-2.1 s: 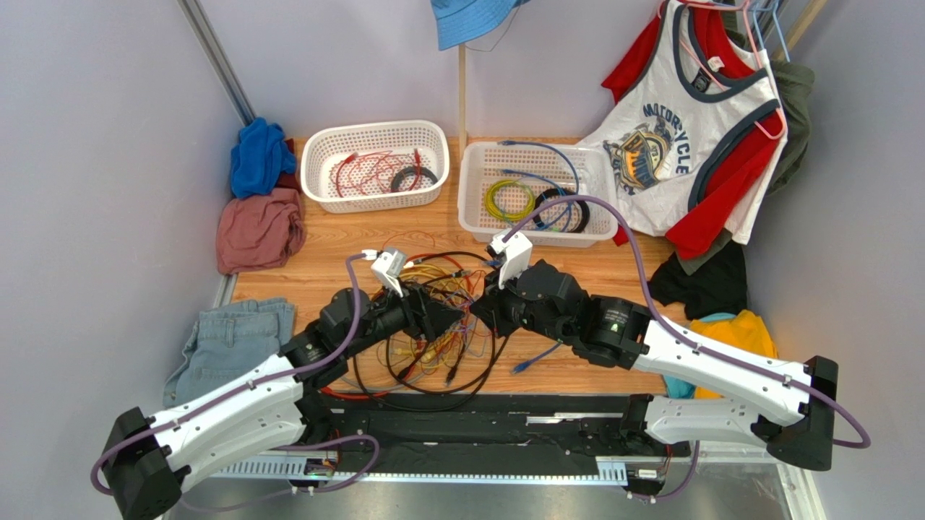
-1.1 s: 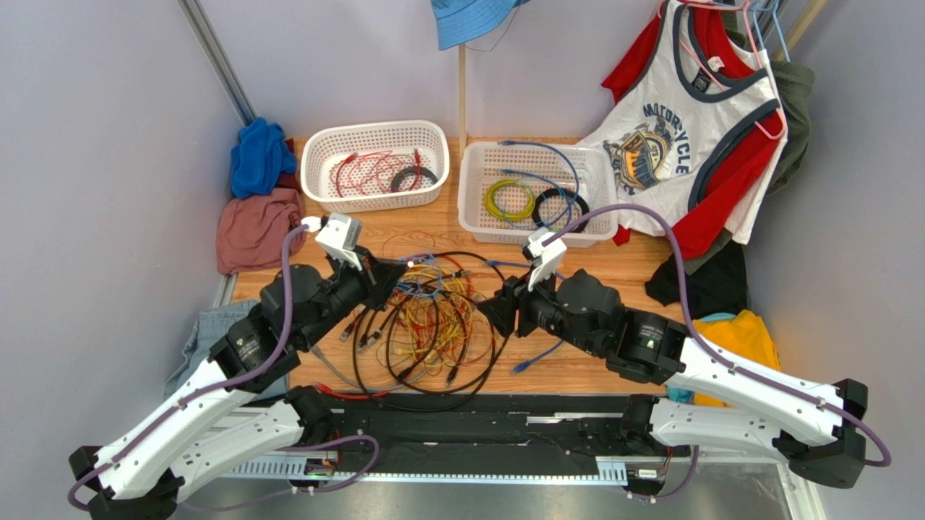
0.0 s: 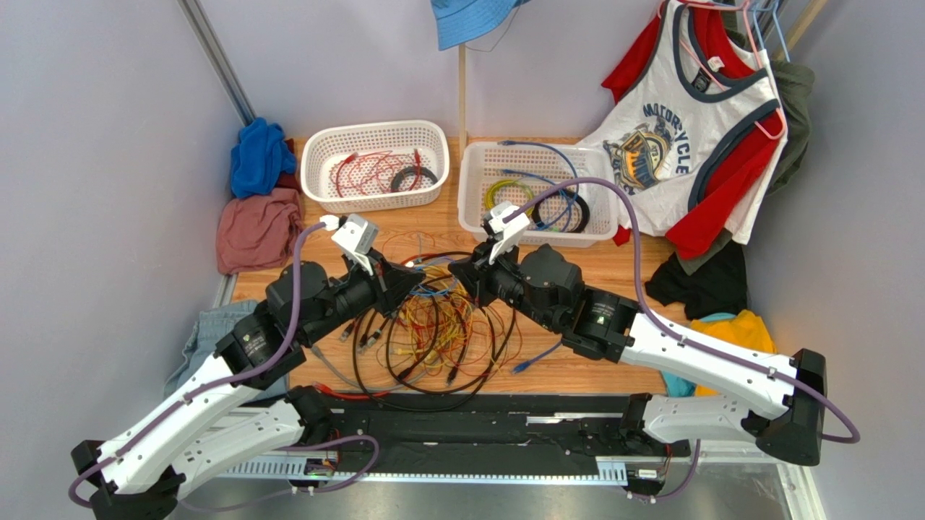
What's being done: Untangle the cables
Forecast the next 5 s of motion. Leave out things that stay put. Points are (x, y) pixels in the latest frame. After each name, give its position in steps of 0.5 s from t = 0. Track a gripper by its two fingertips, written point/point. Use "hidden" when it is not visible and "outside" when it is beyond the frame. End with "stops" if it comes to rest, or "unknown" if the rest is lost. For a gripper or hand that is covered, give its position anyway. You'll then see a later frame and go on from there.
thin blue wire: (434, 279) (505, 208) (531, 185) (529, 204) stops
robot's left gripper: (423, 271)/(423, 271) (395, 285)/(406, 288) (395, 312)/(404, 314) (383, 314)/(399, 316) (399, 324)/(413, 324) (375, 324)/(407, 318) (369, 322)/(399, 313) (347, 310)/(365, 296) (418, 325)/(439, 319) (438, 310)/(438, 310) (408, 250)/(408, 250)
robot's right gripper: (452, 263)/(452, 263) (533, 193)/(533, 193) (548, 153)/(548, 153) (532, 178)/(549, 184) (487, 297)/(500, 294) (510, 315)/(525, 313) (552, 315)/(563, 320) (544, 319)/(553, 322) (533, 325)/(542, 326) (530, 320)/(538, 321) (504, 307)/(518, 305)

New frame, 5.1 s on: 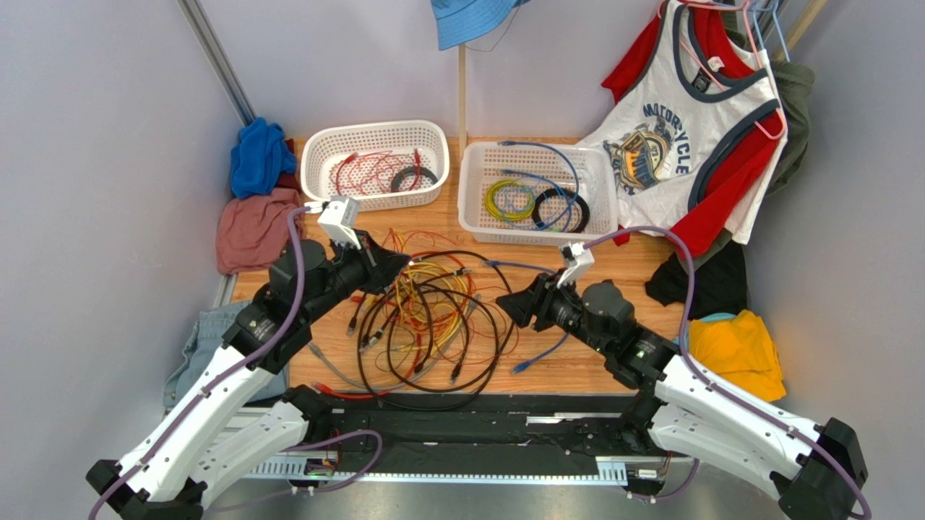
thin red wire: (435, 292) (436, 292) (438, 293) (438, 292) (444, 292) (458, 289) (467, 286) (468, 287) (469, 286) (451, 260) (413, 222)
robot's left gripper: (409, 256)/(409, 256) (416, 258)/(416, 258) (426, 268)/(426, 268) (426, 275)/(426, 275) (424, 277)/(425, 277) (364, 283)/(400, 280) (404, 265)/(430, 279) (446, 275)/(470, 302) (468, 280)/(488, 300) (461, 256)/(461, 256) (407, 143)/(407, 143)
robot's right gripper: (497, 300)/(510, 297) (453, 289)/(460, 282) (427, 271)/(440, 264) (412, 251)/(425, 246) (419, 244)/(419, 244) (508, 196)/(508, 196) (523, 190)/(523, 190) (516, 193)/(516, 193) (521, 197)/(521, 197) (545, 223)/(553, 219) (517, 283)/(537, 275)

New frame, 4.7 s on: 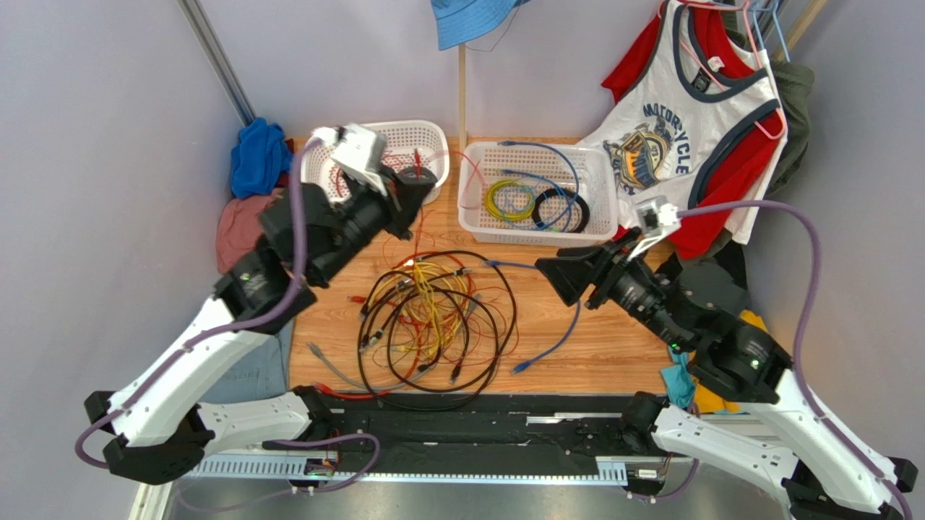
thin red wire: (432, 237) (395, 207) (392, 195) (408, 201) (408, 202) (408, 241) (526, 277) (527, 294) (530, 315) (529, 293) (604, 264)
yellow cable bundle: (426, 308) (426, 308) (426, 308) (426, 308) (426, 308) (429, 309) (454, 314) stops
robot's left gripper: (433, 182)/(433, 182) (411, 124)/(411, 124) (422, 118)/(422, 118) (438, 134)/(438, 134) (437, 148)/(437, 148) (393, 180)/(436, 201) (429, 273)/(453, 286) (469, 263)/(483, 278) (485, 280)/(497, 296) (500, 304)/(500, 304) (467, 314)/(467, 314)
robot's right gripper: (536, 260)/(556, 251) (500, 288)/(518, 279) (453, 264)/(467, 252) (424, 250)/(436, 238) (406, 241)/(414, 235) (454, 228)/(454, 228) (519, 224)/(519, 224) (520, 233)/(520, 233) (522, 237)/(522, 237) (527, 231)/(527, 231) (588, 179)/(588, 179)

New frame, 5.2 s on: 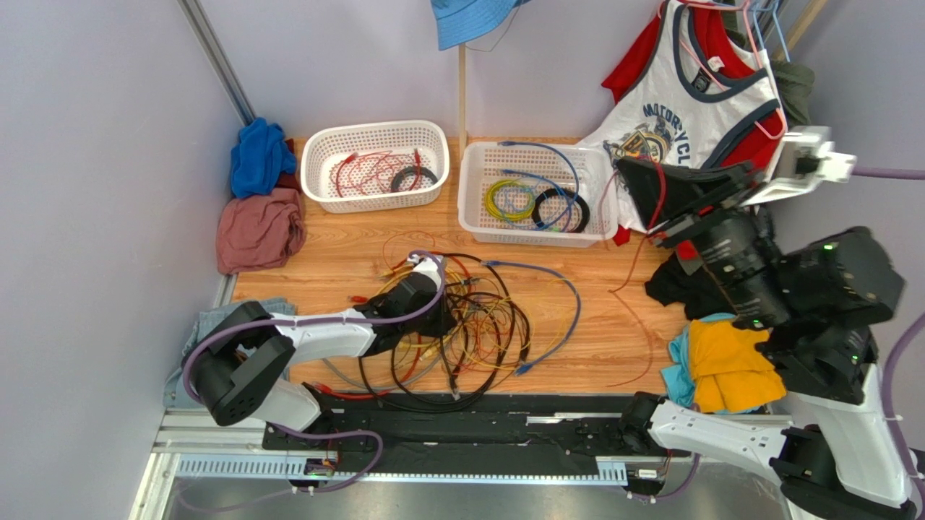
thin red wire: (636, 254) (585, 237) (518, 253) (499, 270) (495, 270) (502, 276) (503, 279) (502, 279) (495, 281) (477, 279) (414, 254)
robot's left gripper: (455, 322)/(455, 322) (428, 278)/(458, 288) (421, 259)/(446, 285) (469, 277)/(490, 312) (486, 269)/(508, 306) (480, 259)/(502, 284) (497, 270)/(514, 302) (516, 280)/(530, 317) (510, 293)/(510, 293) (486, 290)/(486, 290) (436, 223)/(436, 223)
robot's right gripper: (618, 158)/(618, 158) (564, 171)/(564, 171) (511, 191)/(511, 191) (486, 205)/(486, 205) (482, 211)/(482, 211) (491, 220)/(491, 220) (491, 221)/(491, 221) (486, 220)/(486, 220) (488, 222)/(488, 222) (475, 234)/(497, 226) (503, 285)/(526, 278)

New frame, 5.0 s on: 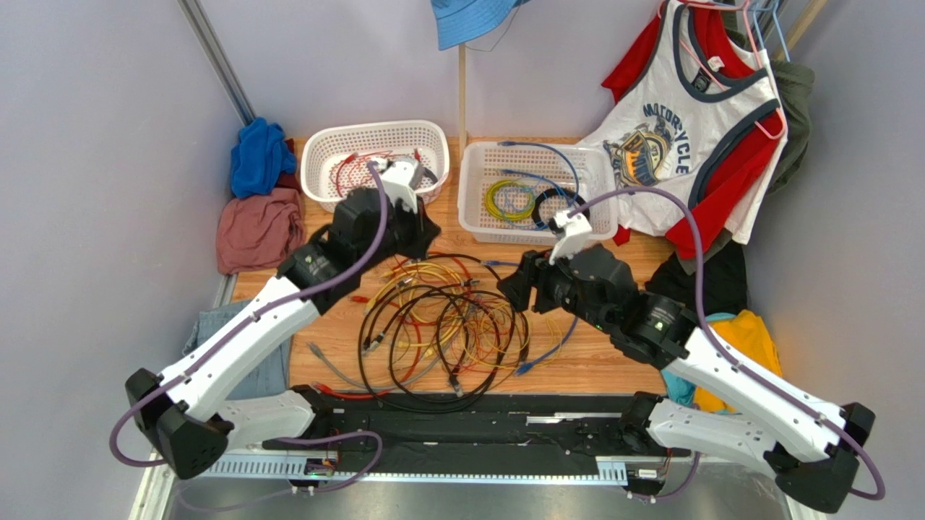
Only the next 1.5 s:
thin red wire: (418, 267) (379, 139) (367, 164) (369, 171)
robot's left gripper: (440, 229)/(440, 229) (397, 110)/(397, 110) (362, 103)/(362, 103) (336, 124)/(372, 115)
robot's right gripper: (500, 284)/(524, 277) (514, 302)/(531, 296) (510, 319)/(526, 313) (510, 319)/(526, 313)

